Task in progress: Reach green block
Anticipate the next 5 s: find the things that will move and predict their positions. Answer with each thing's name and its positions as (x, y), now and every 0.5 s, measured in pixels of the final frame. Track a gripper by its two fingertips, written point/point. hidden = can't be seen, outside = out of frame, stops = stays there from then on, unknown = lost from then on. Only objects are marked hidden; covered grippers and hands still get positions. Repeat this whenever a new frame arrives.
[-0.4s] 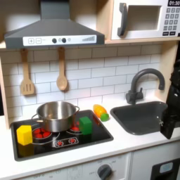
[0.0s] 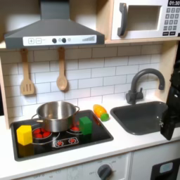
gripper: (167, 135)/outside (160, 135)/(176, 131) (146, 133)/(162, 129) (130, 129)/(145, 125) (118, 123)/(133, 119) (107, 118)/(121, 115) (99, 116)/(112, 113) (91, 114)/(103, 111) (85, 113)/(98, 110) (81, 116)/(94, 113) (80, 118)/(93, 115)

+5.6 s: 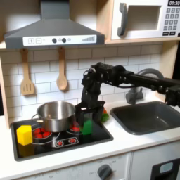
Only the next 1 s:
gripper: (80, 123)/(93, 120) (80, 127)/(93, 124) (81, 130)/(93, 127)

